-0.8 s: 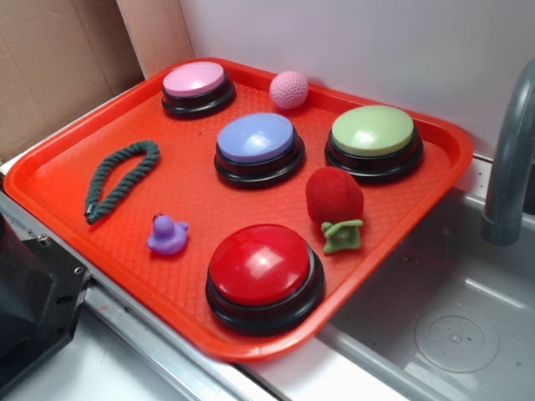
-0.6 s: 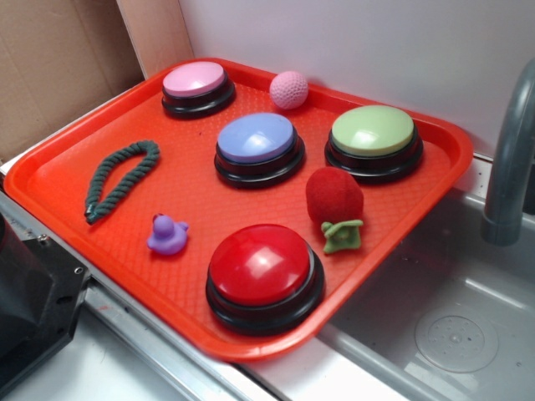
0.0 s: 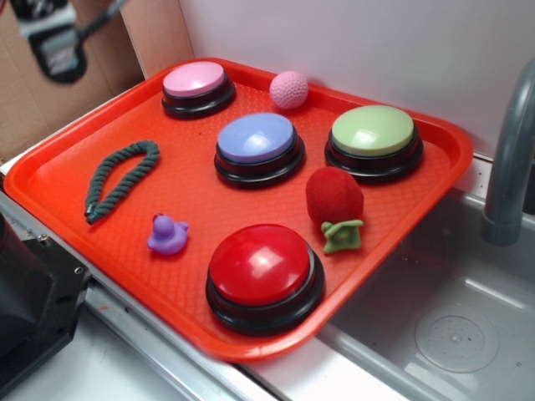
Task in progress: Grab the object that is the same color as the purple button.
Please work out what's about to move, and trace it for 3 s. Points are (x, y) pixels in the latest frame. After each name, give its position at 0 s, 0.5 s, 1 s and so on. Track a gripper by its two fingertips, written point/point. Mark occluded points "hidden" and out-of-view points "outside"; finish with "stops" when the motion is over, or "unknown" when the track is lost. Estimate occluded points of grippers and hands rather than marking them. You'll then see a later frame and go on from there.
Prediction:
purple rubber duck: (168, 236) (168, 236) (168, 236) (168, 236) (168, 236) (167, 235) (118, 155)
robot's right gripper: (62, 38)/(76, 72) (126, 114)/(100, 159) (162, 182)/(137, 229) (161, 215)/(143, 265) (175, 221)/(166, 268) (181, 231)/(179, 261) (126, 163)/(136, 193)

